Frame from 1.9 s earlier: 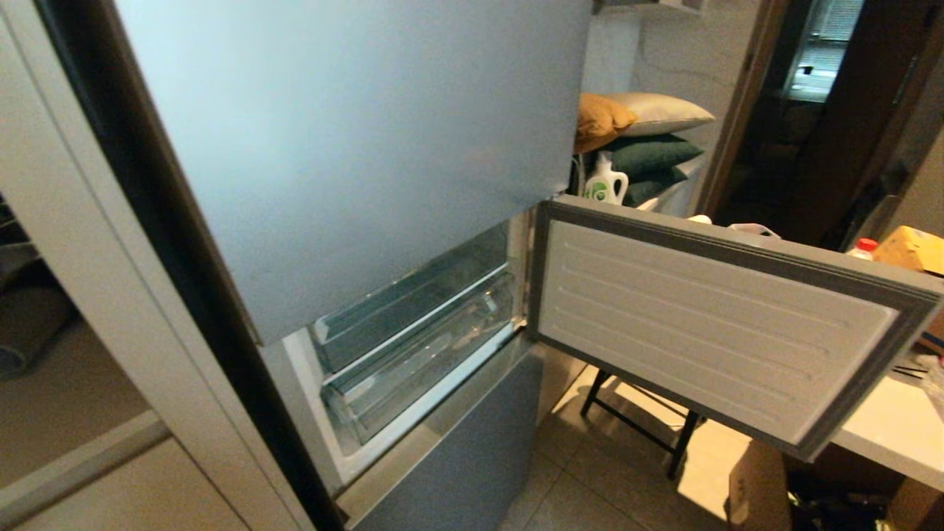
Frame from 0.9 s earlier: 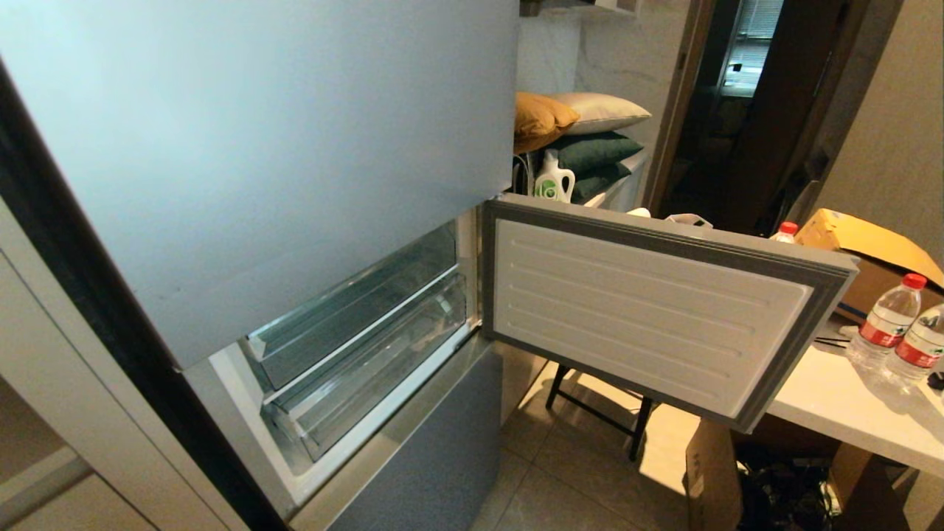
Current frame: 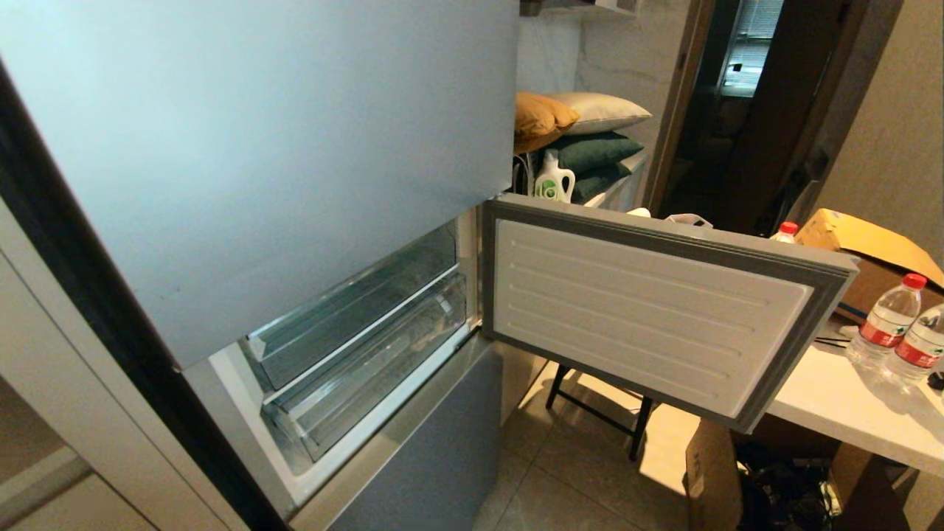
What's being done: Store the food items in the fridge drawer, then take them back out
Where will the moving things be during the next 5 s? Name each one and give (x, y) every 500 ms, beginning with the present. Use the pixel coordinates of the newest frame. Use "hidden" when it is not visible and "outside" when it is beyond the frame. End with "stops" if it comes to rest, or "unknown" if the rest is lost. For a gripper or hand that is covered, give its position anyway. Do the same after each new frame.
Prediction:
silver fridge compartment door: (655, 304) (655, 304) (655, 304) (655, 304) (655, 304) (655, 304) (655, 304) (656, 304) (657, 305) (658, 315) (656, 340)
robot's right gripper: outside outside outside outside outside outside (891, 298) (878, 290) (868, 285) (869, 294) (870, 323)

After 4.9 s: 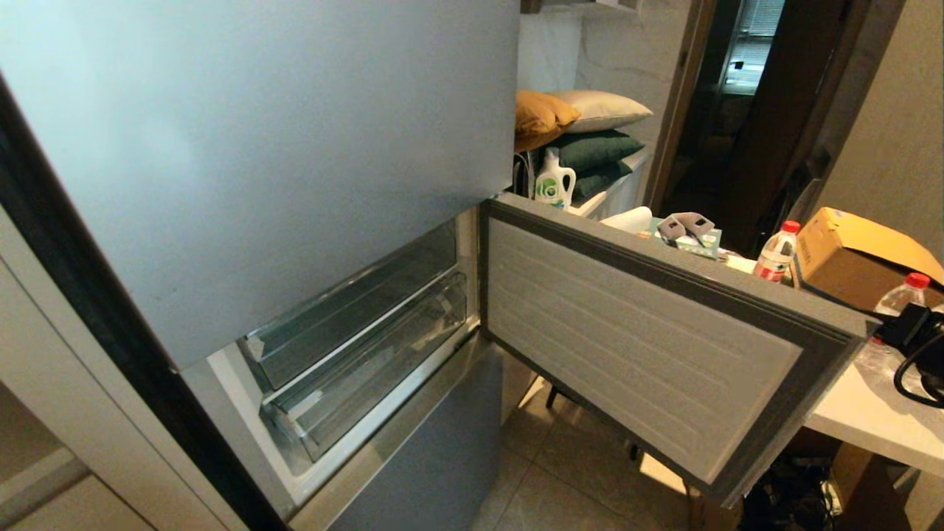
silver fridge compartment door: (658, 336) (646, 364) (621, 381) (595, 387) (573, 388) (540, 391) (465, 389) (412, 382) (383, 375) (364, 368) (358, 366)
robot's right gripper: (867, 318) (884, 366) (856, 384) (761, 373) (656, 374) (581, 355) (519, 340) (469, 335) (451, 311) (441, 302) (448, 316)

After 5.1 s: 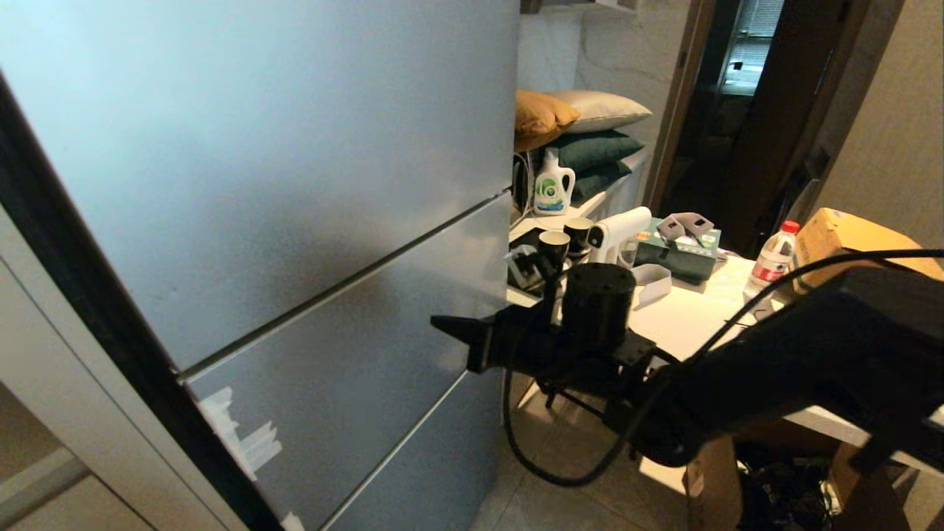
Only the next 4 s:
silver fridge compartment door: (358, 366) (358, 366) (358, 366) (358, 366) (358, 366) (399, 361) (520, 347) (664, 367) (755, 386)
robot's right gripper: (454, 321) (622, 328) outside (558, 354) outside stops

